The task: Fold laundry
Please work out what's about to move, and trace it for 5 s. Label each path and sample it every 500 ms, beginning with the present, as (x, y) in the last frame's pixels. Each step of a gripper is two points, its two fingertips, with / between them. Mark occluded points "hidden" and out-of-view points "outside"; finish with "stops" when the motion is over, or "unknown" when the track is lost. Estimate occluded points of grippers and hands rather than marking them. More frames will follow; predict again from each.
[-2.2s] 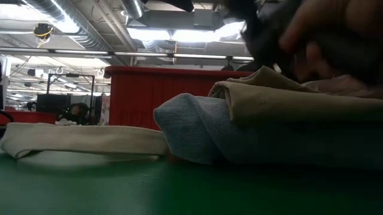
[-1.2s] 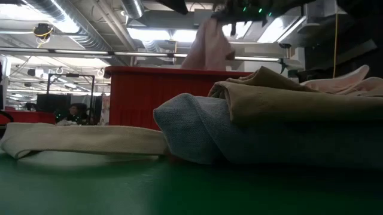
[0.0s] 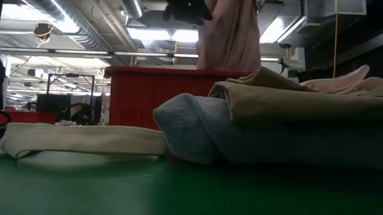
pink shirt: (229, 43) (232, 43) (236, 37) (270, 41) (296, 45) (296, 45) (296, 45) (296, 45) (294, 45) (292, 45) (290, 44)
robot's left gripper: (204, 24)/(212, 19) (215, 43)/(223, 38) outside outside outside outside outside outside outside outside outside

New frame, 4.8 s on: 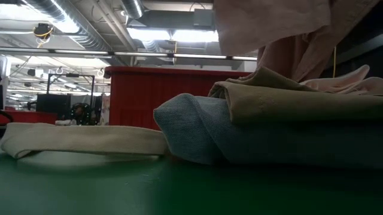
pink shirt: (291, 45) (256, 53) (215, 69) (198, 75) (189, 74) (175, 77) (160, 99) (154, 106) stops
robot's left gripper: outside outside outside outside outside outside (69, 66)/(69, 66) (53, 81)/(53, 82) (47, 83)/(47, 84) (50, 84)/(50, 84) (58, 83)/(58, 83)
robot's right gripper: outside outside outside outside outside outside (163, 55)/(163, 55) (152, 66)/(152, 66) (174, 64)/(175, 59) (223, 23)/(218, 27) (287, 21)/(274, 31)

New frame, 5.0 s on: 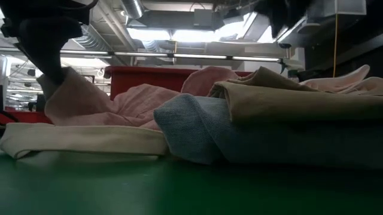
pink shirt: (153, 107) (153, 107) (153, 107) (153, 107) (170, 100) (188, 92) (194, 88) (194, 88) (194, 88) (194, 87) (192, 79)
robot's left gripper: (58, 83)/(58, 83) (64, 83)/(65, 83) (66, 83)/(66, 83) (67, 82)/(68, 82) (68, 82)/(69, 82) (82, 73)/(88, 74) (139, 30)/(145, 22) (156, 69)/(162, 64) (171, 127)/(176, 131) (175, 141)/(176, 142) (172, 38)/(172, 38)
robot's right gripper: (287, 21)/(274, 31) (285, 83)/(272, 79) (260, 86)/(250, 80) (255, 99)/(253, 97) (260, 36)/(260, 36) (265, 7)/(265, 7) (264, 7)/(264, 7) (265, 6)/(265, 6) (265, 6)/(265, 6) (268, 8)/(268, 8) outside

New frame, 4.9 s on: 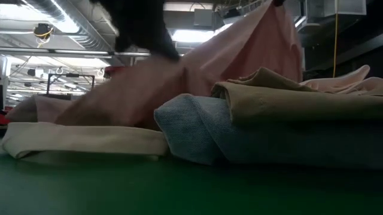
pink shirt: (194, 84) (183, 63) (183, 60) (188, 60) (189, 59) (189, 57) (189, 57) (189, 61) (189, 66) (191, 73) (191, 75)
robot's left gripper: (178, 65)/(179, 65) outside outside outside outside outside outside outside outside outside (157, 67)/(167, 59)
robot's right gripper: (277, 1)/(277, 1) outside outside outside outside outside outside outside outside outside outside

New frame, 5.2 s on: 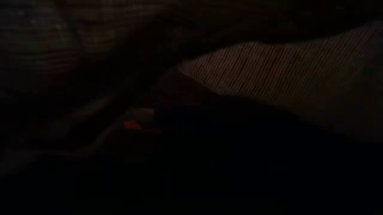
pink shirt: (191, 75) (191, 75) (191, 75) (191, 76) (191, 77) (191, 78) (191, 81) stops
robot's left gripper: (160, 80)/(169, 75) (150, 107)/(159, 107) (145, 115)/(154, 116) (147, 118)/(156, 118) (152, 120)/(158, 119) (147, 108)/(147, 108) (108, 80)/(108, 80) (75, 70)/(75, 70) (76, 75)/(76, 75) stops
robot's right gripper: outside (293, 53)/(288, 58) (279, 60)/(276, 64) (281, 63)/(277, 67) (282, 63)/(278, 68) (288, 76)/(286, 79) (288, 96)/(287, 97) (287, 108)/(287, 107) (291, 111)/(288, 111) (291, 94)/(287, 100) (316, 77)/(307, 87)

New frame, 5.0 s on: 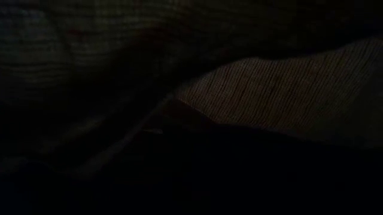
robot's left gripper: (76, 77)/(76, 77) (78, 78)/(78, 78) (81, 78)/(81, 78) (83, 79)/(83, 79) stops
robot's right gripper: (316, 77)/(307, 87) (291, 98)/(288, 101) (317, 133)/(316, 135) (320, 137)/(320, 139) (313, 122)/(313, 125) (330, 135)/(330, 137) (342, 152)/(342, 153) (334, 142)/(334, 142) (315, 114)/(315, 114) (322, 106)/(321, 108) (333, 115)/(332, 124)

